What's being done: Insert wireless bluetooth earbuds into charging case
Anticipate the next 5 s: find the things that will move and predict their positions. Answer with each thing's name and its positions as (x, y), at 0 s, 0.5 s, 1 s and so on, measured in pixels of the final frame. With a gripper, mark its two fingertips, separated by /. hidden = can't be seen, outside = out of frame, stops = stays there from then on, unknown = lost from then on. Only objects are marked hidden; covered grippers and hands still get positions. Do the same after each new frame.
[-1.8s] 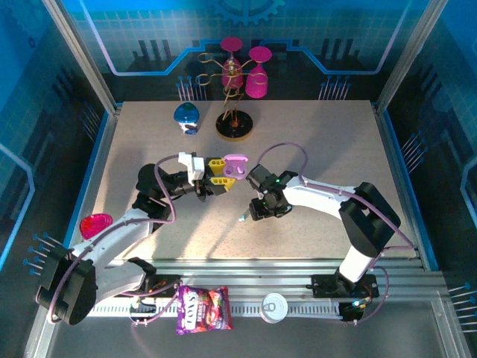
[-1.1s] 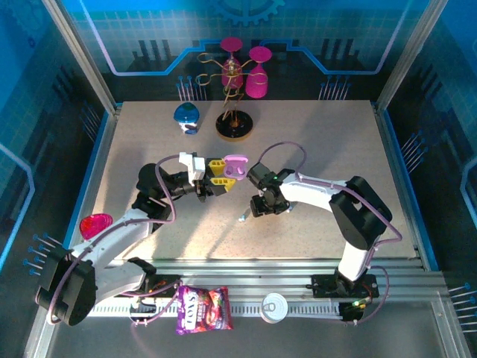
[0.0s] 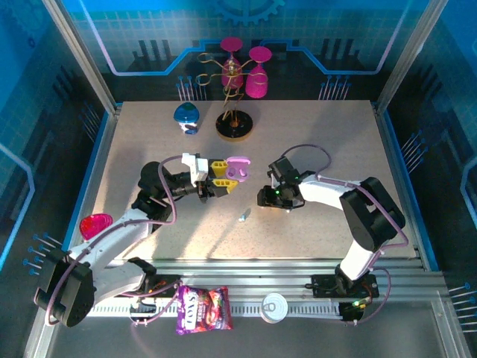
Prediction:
purple charging case: (238, 170) (238, 170) (238, 170) (240, 169) (244, 167) (247, 164) (251, 163) (254, 164) stops
purple earbud: (262, 206) (260, 205) (259, 205) (259, 205) hidden hidden hidden hidden hidden hidden (254, 166)
robot's left gripper: (235, 167)/(237, 178) (236, 168)/(238, 178) (236, 168)/(238, 178) (236, 168)/(238, 178) (236, 167)/(238, 178) (241, 162)/(244, 171) (250, 162)/(255, 170) (257, 167)/(261, 175) (257, 163)/(261, 170) stops
robot's right gripper: (262, 202)/(271, 204) (260, 202)/(267, 203) (260, 203)/(266, 204) (258, 202)/(262, 203) (259, 202)/(262, 203) (279, 185)/(282, 186) (270, 168)/(274, 169) (257, 162)/(261, 162) (255, 163)/(259, 163) (252, 163)/(260, 162) (258, 152)/(273, 151)

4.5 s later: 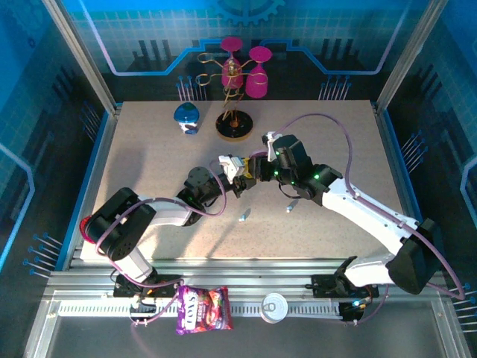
purple charging case: (258, 163) (255, 162) (254, 165) (254, 163) (253, 161) (256, 162) (262, 159) (269, 154) (277, 154) (281, 155) (281, 155)
robot's left gripper: (256, 162)/(261, 169) (255, 160)/(260, 168) (253, 165)/(257, 174) (251, 161)/(256, 168) (251, 158)/(256, 165) (251, 157)/(257, 166) (244, 159)/(259, 181) (239, 166)/(255, 185) (218, 161)/(239, 173) (202, 164)/(223, 170) (203, 176)/(218, 180)
robot's right gripper: (252, 163)/(260, 162) (258, 153)/(273, 151) (259, 149)/(276, 150) (262, 157)/(276, 160) (257, 156)/(260, 164) (256, 156)/(256, 160) (267, 156)/(269, 160) (270, 151)/(274, 153) (279, 148)/(289, 154) (288, 141)/(303, 147) (291, 151)/(306, 157)

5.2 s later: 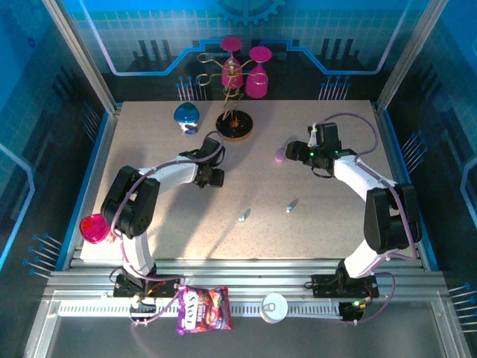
light blue charging case: hidden hidden hidden (256, 178) (263, 181) (263, 179) (266, 161) (269, 156) stops
robot's left gripper: (205, 177)/(218, 179) (208, 177)/(217, 179) (232, 170)/(240, 176) (256, 176)/(260, 185) (261, 178)/(264, 188) (260, 171)/(266, 193) (259, 155)/(268, 179) (265, 146)/(272, 164) (270, 150)/(275, 163) stops
robot's right gripper: (291, 151)/(306, 157) (291, 149)/(306, 154) (284, 153)/(297, 158) (274, 172)/(283, 179) (267, 179)/(272, 184) (269, 176)/(270, 178) (274, 157)/(273, 160) (279, 151)/(277, 153) stops

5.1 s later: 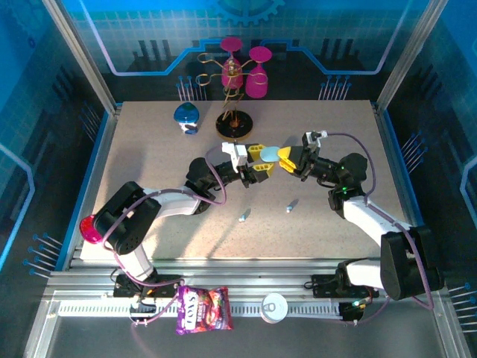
light blue charging case: (271, 155) (271, 155) (270, 157) (263, 164) (262, 170) (261, 171) (261, 172) (262, 172) (262, 170) stops
robot's left gripper: (271, 149)/(276, 162) (272, 151)/(275, 160) (270, 153)/(273, 162) (264, 164)/(265, 172) (264, 170)/(265, 178) (263, 169)/(263, 177) (264, 173)/(263, 181) (264, 173)/(263, 181) (264, 170)/(263, 182) (263, 165)/(263, 181) (263, 165)/(263, 178)
robot's right gripper: (279, 151)/(278, 155) (279, 151)/(278, 154) (284, 151)/(283, 159) (270, 174)/(282, 161) (263, 178)/(276, 162) (265, 171)/(278, 158) (270, 162)/(281, 152) (271, 163)/(271, 162) (271, 162)/(271, 161) (273, 158)/(274, 157) (273, 158)/(273, 157)

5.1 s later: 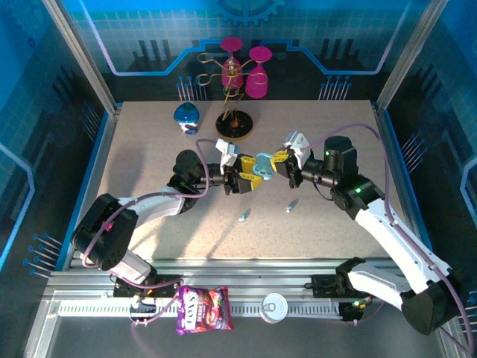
light blue charging case: (263, 167) (264, 168) (259, 163) (256, 163) (255, 163) (254, 164) (252, 165) (250, 166) (246, 165) stops
robot's left gripper: (263, 165)/(263, 177) (263, 166)/(263, 175) (257, 162)/(258, 171) (254, 161)/(256, 170) (253, 162)/(254, 170) (252, 162)/(254, 171) (250, 164)/(252, 173) (247, 164)/(249, 173) (240, 162)/(242, 171) stops
robot's right gripper: (273, 158)/(273, 158) (273, 160)/(276, 156) (282, 169)/(301, 155) (294, 180)/(311, 182) (286, 201)/(299, 205) (283, 207)/(294, 211) (279, 200)/(289, 204) (282, 201)/(293, 201) (287, 202)/(292, 201) stops

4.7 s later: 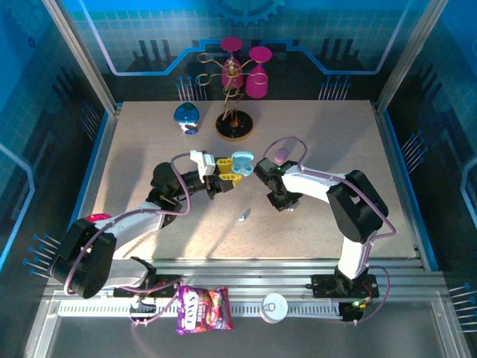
light blue earbud: (290, 209) (290, 209) (291, 209) (292, 208) (291, 207) (288, 200) (285, 193) (269, 183) (258, 176) (253, 175) (252, 176)
robot's right gripper: (288, 203)/(291, 201) (287, 205)/(293, 201) (290, 207)/(295, 205) (291, 208)/(295, 206) (290, 207)/(293, 206) (293, 202)/(297, 202) (285, 190)/(288, 191) (273, 175)/(274, 175) (260, 173)/(260, 173) (255, 171)/(256, 171) (255, 173)/(256, 172)

